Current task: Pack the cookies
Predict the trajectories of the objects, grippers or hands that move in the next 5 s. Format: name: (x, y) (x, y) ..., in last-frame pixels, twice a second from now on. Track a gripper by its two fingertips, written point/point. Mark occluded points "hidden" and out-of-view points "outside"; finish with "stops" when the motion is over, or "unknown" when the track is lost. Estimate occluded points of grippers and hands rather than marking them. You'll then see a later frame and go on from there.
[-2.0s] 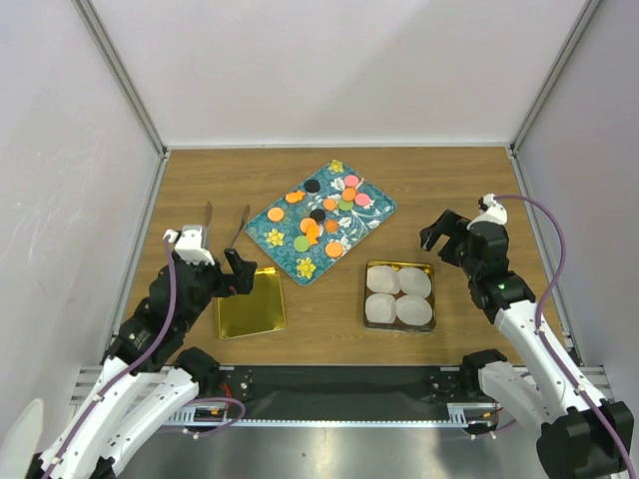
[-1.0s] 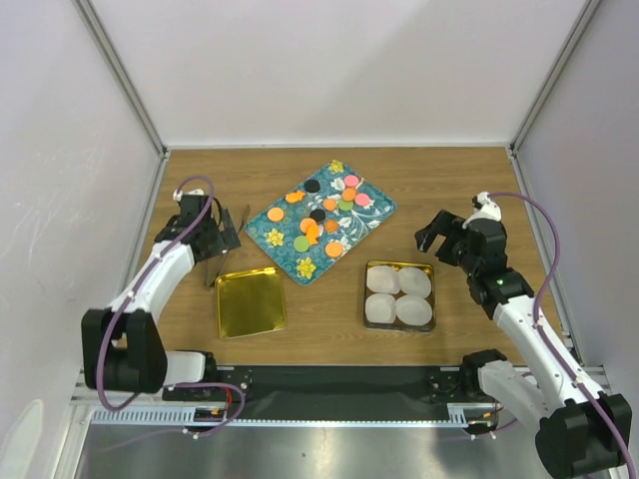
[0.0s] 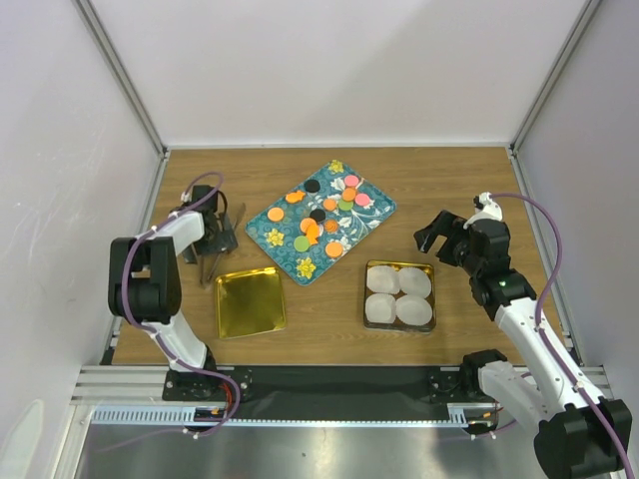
metal tongs: (216, 241) (208, 234) (208, 231) (207, 230) (207, 227) (205, 214) (216, 198) (252, 214) (271, 251) (278, 258) (282, 260)
robot's left gripper: (197, 262)/(226, 252) (201, 256)/(221, 246) (200, 252)/(224, 238) (192, 248)/(220, 237) (196, 239)/(220, 232) (201, 237)/(218, 231) (212, 211)/(230, 205) (251, 222)/(270, 221) (264, 257)/(282, 260) (267, 260)/(287, 264) (269, 260)/(290, 264)

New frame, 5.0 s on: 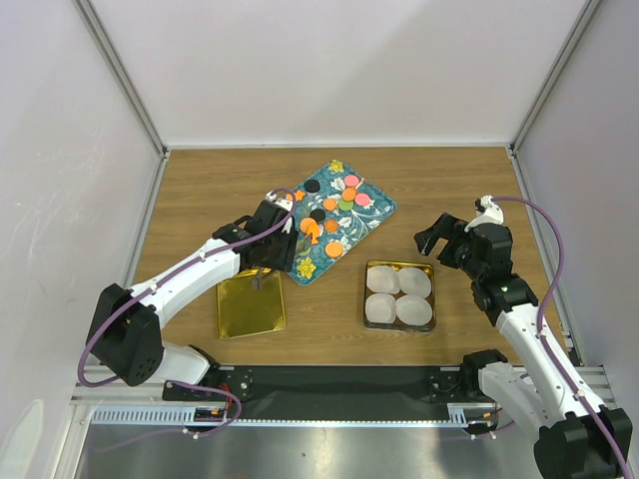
metal tongs: (282, 259) (286, 260) (283, 263) (289, 259) (322, 266) (351, 282) (359, 285) (358, 282) (334, 257) (302, 243) (300, 244)
green round cookie: (302, 243) (302, 243) hidden hidden (344, 242) hidden (385, 282) stops
robot's left gripper: (269, 260)/(289, 264) (274, 262)/(294, 267) (276, 265)/(289, 268) (276, 257)/(287, 260) (330, 265)/(340, 271) (351, 284)/(361, 290) (352, 283)/(366, 292) (351, 281)/(366, 291) (304, 239)/(324, 245) (286, 240)/(306, 245) (285, 245)/(304, 250)

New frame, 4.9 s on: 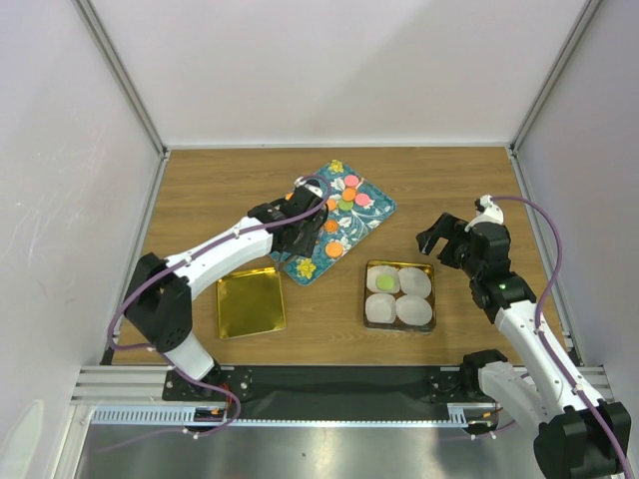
metal tongs: (300, 244) (300, 244) (297, 245) (295, 249) (295, 250) (295, 250) (294, 250) (324, 253) (375, 280) (392, 290) (395, 292)
orange fish-shaped cookie: hidden hidden (313, 234) (313, 234) (313, 234) (313, 234) (313, 234) (350, 234) (402, 267) (419, 279) (420, 280)
robot's left gripper: (285, 244)/(304, 250) (286, 244)/(302, 249) (285, 243)/(300, 247) (282, 245)/(298, 250) (283, 248)/(298, 252) (284, 249)/(299, 253) (286, 250)/(296, 254) (306, 244)/(316, 249) (375, 271)/(384, 278) (388, 286)/(397, 293) (387, 285)/(400, 296)
robot's right gripper: (419, 235)/(449, 246) (419, 235)/(448, 246) (419, 235)/(448, 246) (419, 235)/(448, 246) (419, 235)/(448, 246) (419, 235)/(448, 246) (419, 235)/(448, 246) (420, 235)/(449, 246) (447, 238)/(477, 255) (455, 236)/(483, 256) (453, 236)/(481, 255)

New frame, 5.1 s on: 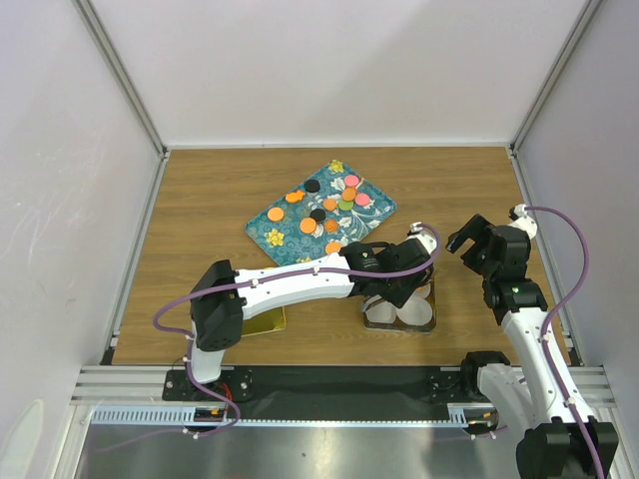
metal tongs: (396, 292) (376, 277) (320, 246) (296, 237) (294, 239) (293, 239) (295, 240) (313, 267) (336, 309) (351, 318) (359, 318)
orange round cookie: (308, 226) (308, 226) hidden (308, 226) (308, 226) (308, 225) (312, 225) (334, 238) hidden hidden hidden
robot's left gripper: (387, 284)/(402, 296) (374, 276)/(390, 288) (295, 235)/(315, 240) (281, 236)/(302, 240) (280, 238)/(300, 243) (284, 240)/(300, 244) (283, 238)/(295, 241) (312, 267)/(323, 274) (335, 308)/(345, 317) (344, 308)/(355, 318) (350, 303)/(361, 313)

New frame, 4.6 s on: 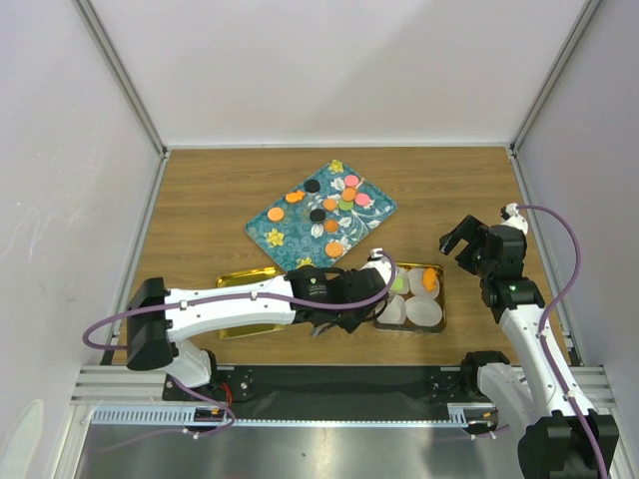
metal tongs: (354, 317) (361, 318) (366, 320) (364, 322) (352, 310) (329, 283) (307, 244) (304, 229) (304, 227) (306, 226) (305, 222)
robot's left gripper: (346, 308)/(357, 318) (352, 304)/(363, 314) (360, 313)/(372, 325) (355, 312)/(371, 327) (339, 304)/(355, 317) (318, 274)/(335, 284) (293, 243)/(311, 249) (293, 231)/(310, 236) (291, 230)/(308, 235) (296, 227)/(312, 232) (298, 227)/(310, 231)

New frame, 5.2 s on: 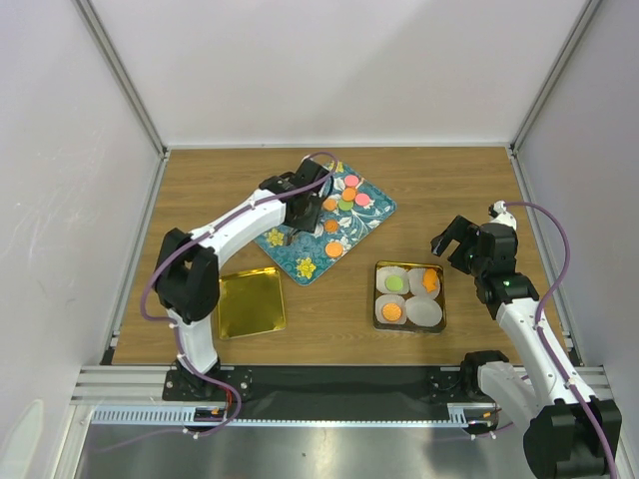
metal tongs: (305, 220) (321, 228) (371, 301) (389, 316) (396, 321) (394, 319) (346, 276) (234, 199) (209, 217) (209, 223) (210, 226)
black round cookie: hidden (345, 208) (409, 284) (426, 302) hidden (425, 314) stops
robot's left gripper: (296, 225)/(307, 228) (317, 228)/(328, 233) (370, 296)/(379, 306) (386, 314)/(394, 324) (390, 316)/(401, 329) (390, 314)/(403, 330) (347, 270)/(363, 280) (226, 205)/(243, 200) (204, 234)/(219, 227) (201, 240)/(223, 230) (195, 228)/(222, 215)

